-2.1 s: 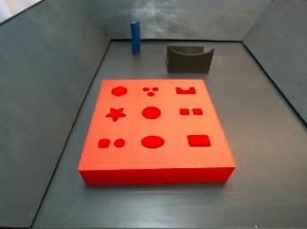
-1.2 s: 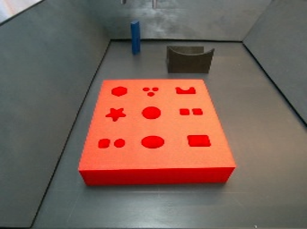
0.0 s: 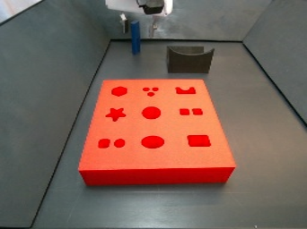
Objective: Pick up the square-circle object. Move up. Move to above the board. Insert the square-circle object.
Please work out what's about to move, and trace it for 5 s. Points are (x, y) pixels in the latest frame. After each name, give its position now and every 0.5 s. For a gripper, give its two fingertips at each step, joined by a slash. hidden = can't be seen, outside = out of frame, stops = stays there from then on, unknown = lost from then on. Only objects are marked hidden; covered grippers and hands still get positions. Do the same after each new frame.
blue two-pronged square-circle peg: (136, 37) (137, 37) (138, 37) (140, 35) (139, 20) (145, 8) (148, 1) hidden hidden hidden hidden
gripper: (151, 37)/(129, 33) (145, 37)/(134, 35) (145, 35)/(135, 33) (147, 33)/(136, 31) (146, 18)/(136, 17) (152, 3)/(141, 3) outside outside outside outside outside

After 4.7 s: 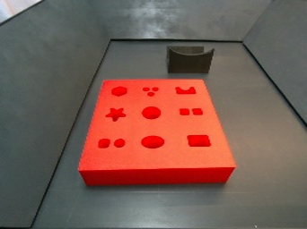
blue two-pronged square-circle peg: hidden hidden hidden (133, 9) (132, 31) (129, 48) (127, 64) (118, 88) (106, 107) (102, 116) (101, 120)
gripper: outside outside outside outside (147, 33)/(127, 26) (139, 49)/(125, 40) (131, 72)/(128, 60) (116, 104)/(119, 88) (98, 120)/(103, 102) (102, 126)/(106, 107) (108, 127)/(111, 109)

